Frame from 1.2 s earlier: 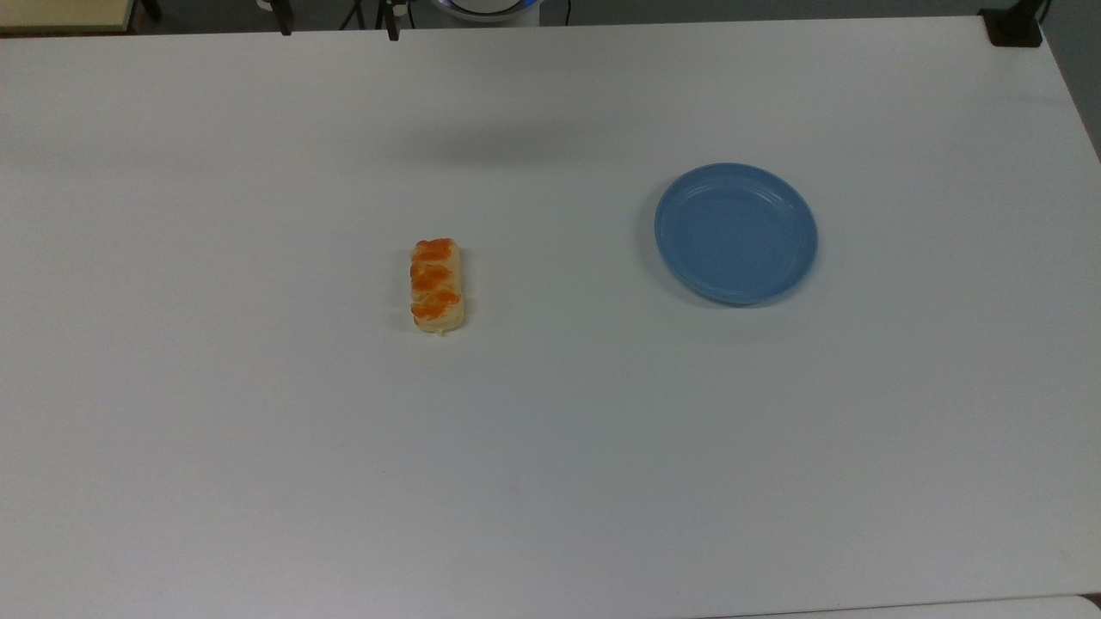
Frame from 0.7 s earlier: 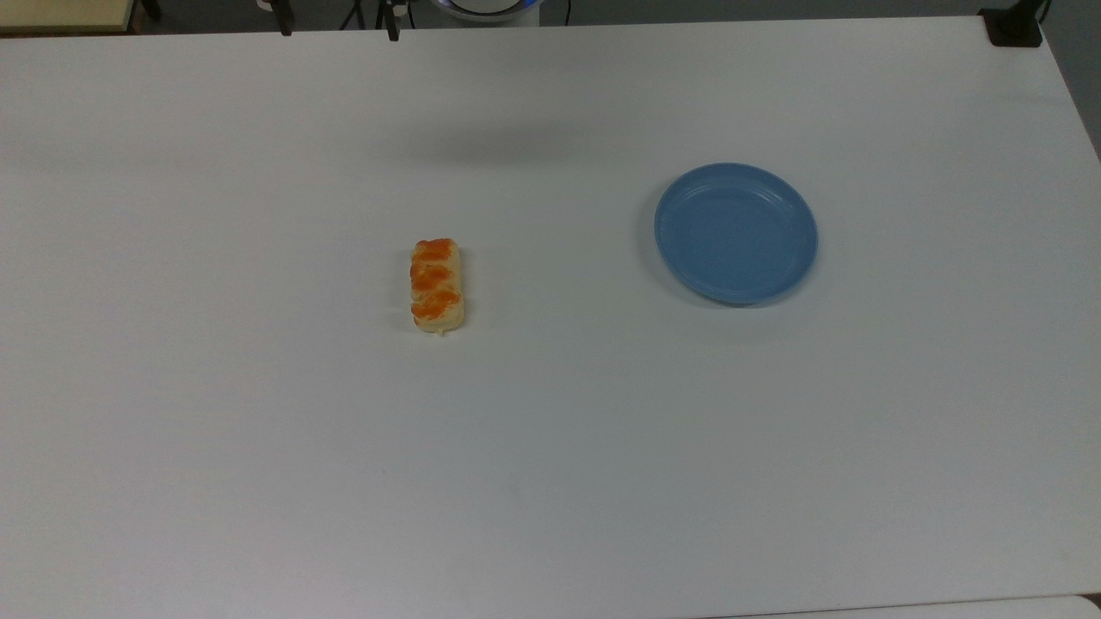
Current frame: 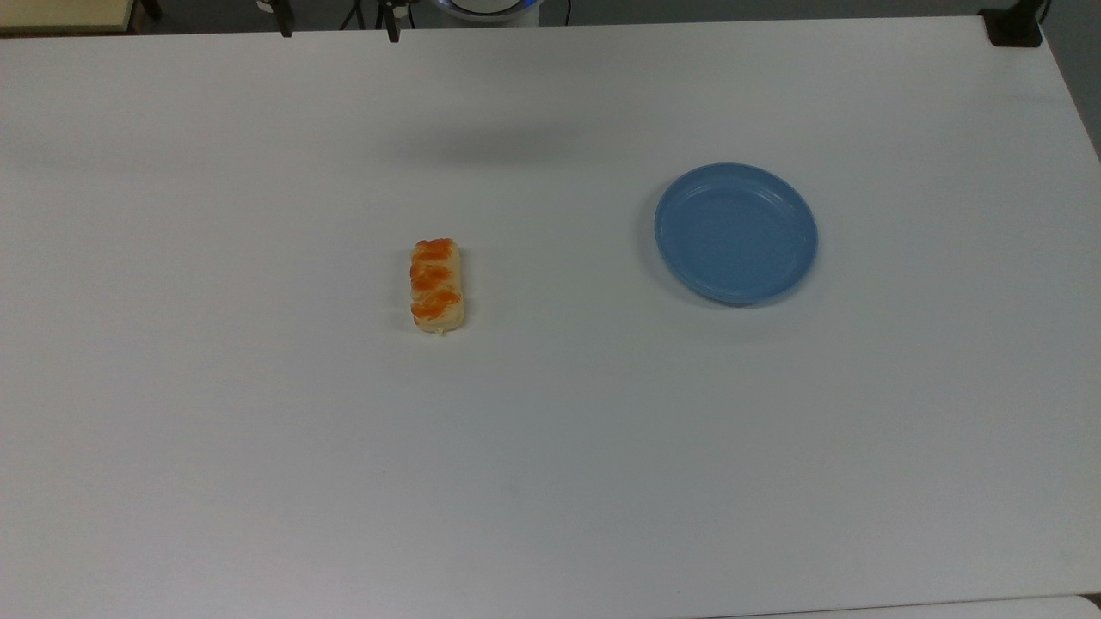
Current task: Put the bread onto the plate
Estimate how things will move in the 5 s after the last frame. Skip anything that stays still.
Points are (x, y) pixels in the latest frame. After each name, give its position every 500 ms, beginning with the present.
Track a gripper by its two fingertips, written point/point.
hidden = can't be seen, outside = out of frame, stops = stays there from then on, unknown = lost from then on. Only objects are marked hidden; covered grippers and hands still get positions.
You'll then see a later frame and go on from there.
golden bread loaf: (437, 285) (437, 285) (437, 285) (437, 285) (437, 285) (442, 285) (446, 285) (529, 226) (648, 164) (722, 173) (726, 217)
gripper: (294, 30)/(391, 35) (296, 35)/(392, 40) (320, 93)/(412, 97) (373, 218)/(455, 218) (389, 261)/(467, 260) (406, 282)/(479, 280) (437, 292)/(459, 291) (470, 222)/(491, 220) (654, 155)/(678, 155) (717, 181)/(739, 182) (717, 223)/(741, 225)

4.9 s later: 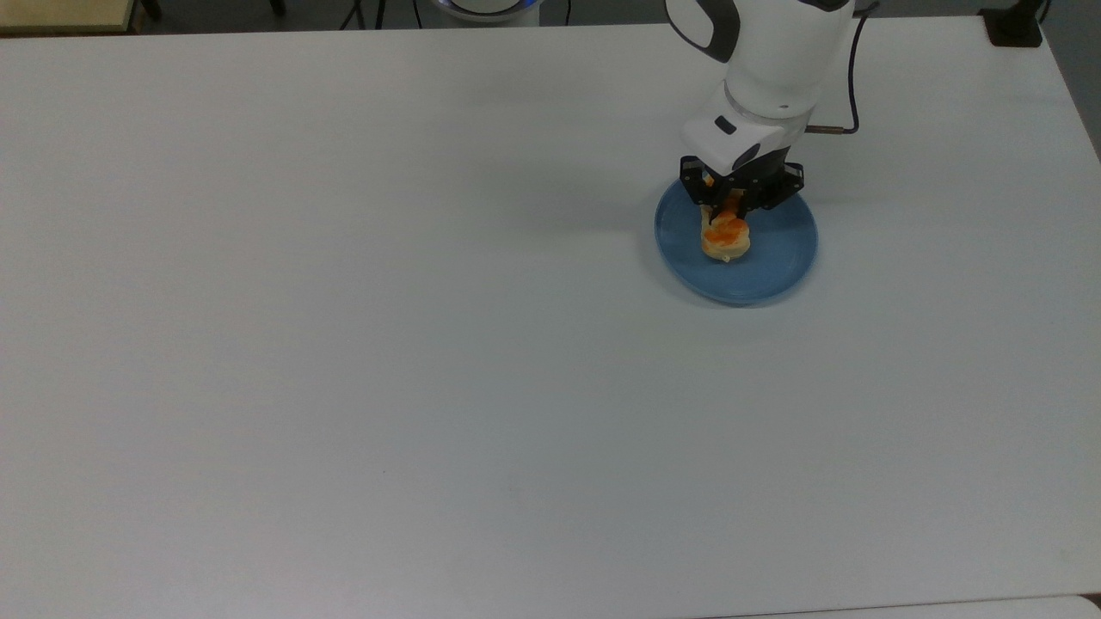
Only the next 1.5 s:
gripper: (719, 220)/(741, 222) (701, 223)/(759, 229) (650, 192)/(728, 209) (440, 47)/(526, 79)

